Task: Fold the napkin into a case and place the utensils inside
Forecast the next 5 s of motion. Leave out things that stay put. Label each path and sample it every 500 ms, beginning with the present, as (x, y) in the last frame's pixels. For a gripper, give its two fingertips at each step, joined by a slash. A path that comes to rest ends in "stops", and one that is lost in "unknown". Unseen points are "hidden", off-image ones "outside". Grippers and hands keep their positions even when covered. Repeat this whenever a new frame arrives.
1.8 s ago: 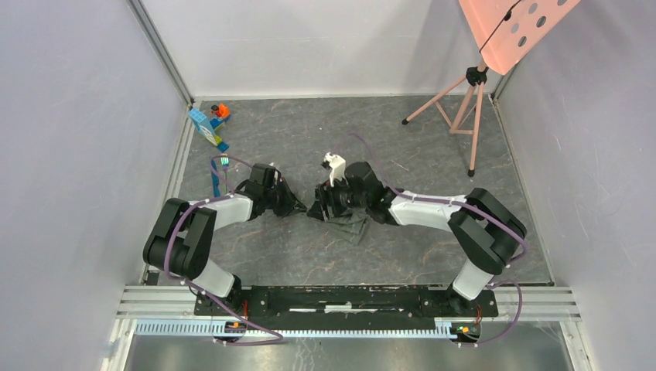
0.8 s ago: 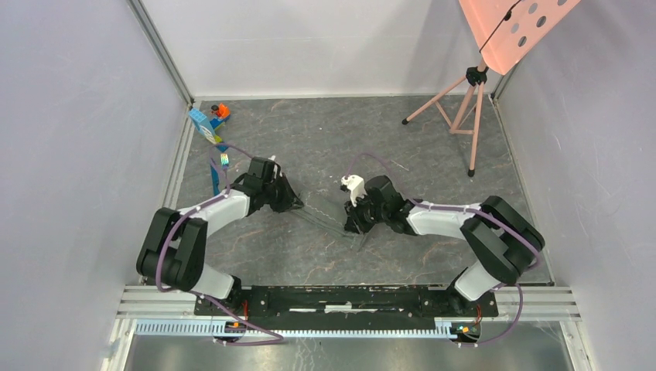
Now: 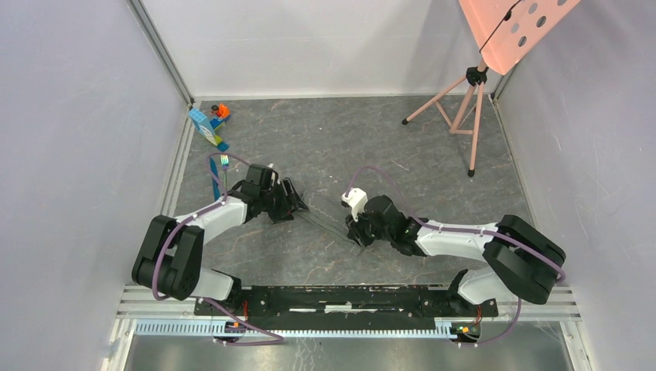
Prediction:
grey cloth napkin: (332, 219) (332, 219) (330, 218) (332, 216) (337, 220) (332, 217) (330, 215) (338, 224) stops
robot's left gripper: (294, 216)/(307, 209) (296, 216)/(309, 209) (297, 211)/(311, 204) (306, 204)/(310, 202) (312, 196)/(312, 196) (316, 191)/(316, 191) (315, 189)/(315, 189) (312, 200)/(312, 200) stops
robot's right gripper: (348, 235)/(351, 231) (349, 236)/(351, 233) (342, 232)/(349, 222) (343, 240)/(352, 225) (351, 228)/(351, 228) (338, 242)/(349, 222) (340, 231)/(349, 219) (355, 227)/(355, 227) (341, 237)/(352, 220) (312, 217)/(320, 205) (314, 210)/(319, 203)

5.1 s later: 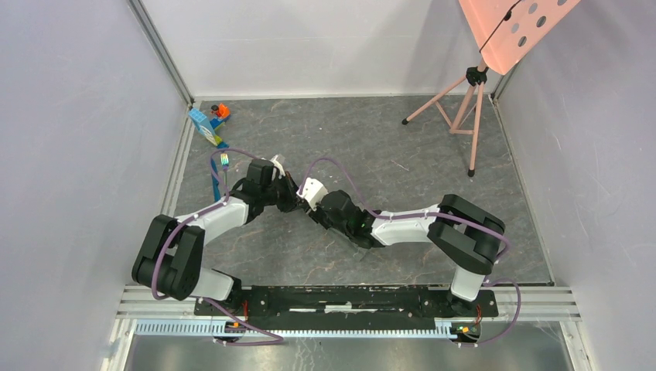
robot's left gripper: (312, 202)/(312, 202) (312, 201)/(312, 201) (291, 203)/(303, 197) (304, 205)/(311, 204) (303, 202)/(310, 202) (303, 202)/(310, 201) (300, 200)/(310, 200) (304, 200)/(310, 199) (306, 201)/(312, 200) (300, 208)/(307, 207) (302, 214)/(312, 213)
robot's right gripper: (313, 210)/(318, 203) (315, 203)/(315, 203) (324, 198)/(324, 198) (321, 200)/(321, 200) (323, 198)/(323, 198) (325, 198)/(325, 198) (324, 198)/(324, 198) (321, 198)/(321, 198) (323, 199)/(323, 199) (314, 206)/(314, 206) (322, 201)/(322, 201)

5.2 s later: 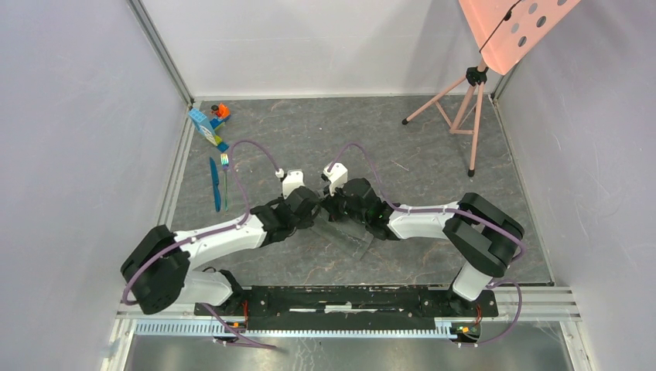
robot's right gripper: (322, 201)/(322, 201) (322, 201)/(322, 201) (322, 201)/(322, 201) (321, 204)/(321, 204) (317, 214)/(317, 214) (319, 208)/(319, 208) stops

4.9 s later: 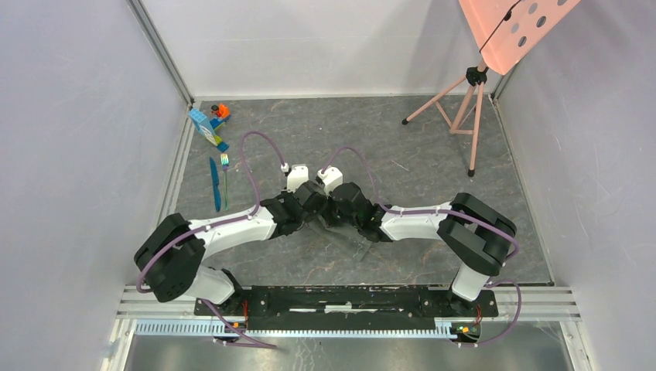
robot's right gripper: (318, 208)/(318, 208) (320, 206)/(320, 206) (318, 207)/(318, 207) (319, 207)/(319, 207) (317, 209)/(317, 209) (310, 220)/(312, 219) (305, 224)/(312, 215) (304, 214)/(304, 214) (298, 216)/(298, 216) (308, 221)/(314, 214) (302, 215)/(303, 214)

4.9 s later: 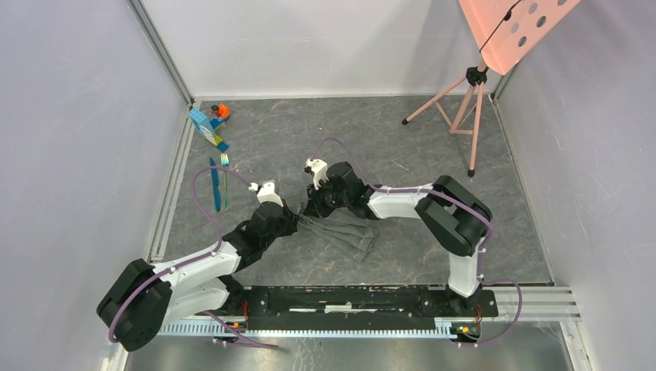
grey cloth napkin: (341, 235) (342, 235) (343, 234) (343, 238) (341, 236) (340, 236) (338, 238) (334, 243) (332, 244) stops
robot's left gripper: (298, 216)/(298, 216) (299, 214)/(299, 214) (300, 216)/(300, 216) (303, 218)/(306, 218) (291, 227)/(304, 223) (305, 241)/(315, 234) (311, 241)/(316, 237) (312, 241)/(312, 241) (308, 241)/(308, 241) (308, 241)/(308, 241) (288, 219)/(289, 218)
robot's right gripper: (304, 212)/(305, 212) (302, 218)/(306, 215) (311, 212)/(312, 211) (312, 222)/(316, 219) (330, 219)/(336, 210) (332, 229)/(336, 221) (332, 231)/(332, 231) (326, 237)/(326, 237) (321, 235)/(321, 235) (315, 243)/(315, 243) (316, 241)/(316, 241)

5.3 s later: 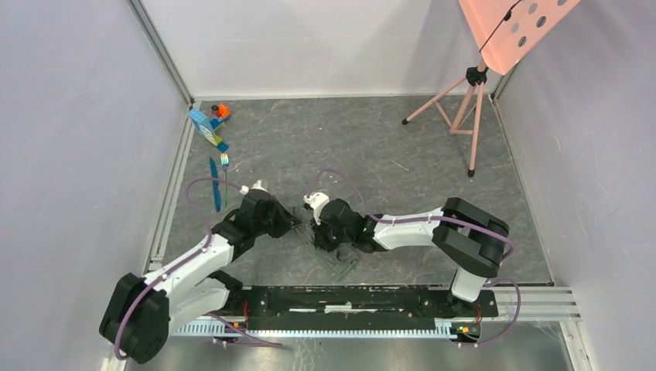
grey cloth napkin: (328, 247) (325, 246) (323, 246) (322, 246) (320, 245) (306, 251) (315, 249) (322, 244) (323, 238) (321, 232) (321, 231)
robot's left gripper: (300, 221)/(300, 221) (299, 220)/(299, 220) (296, 219)/(296, 219) (296, 219)/(296, 219) (292, 220)/(293, 220) (252, 192)/(265, 187) (264, 212)/(276, 208) (294, 220)/(303, 216) (297, 214)/(306, 210) (297, 199)/(307, 194) (294, 203)/(305, 198)
robot's right gripper: (316, 241)/(316, 241) (315, 245)/(319, 240) (303, 247)/(313, 229) (305, 252)/(314, 236) (315, 238)/(315, 238) (296, 244)/(296, 244) (313, 243)/(313, 243) (332, 223)/(340, 220) (342, 260)/(343, 259) (337, 256)/(341, 251) (372, 223)/(384, 219)

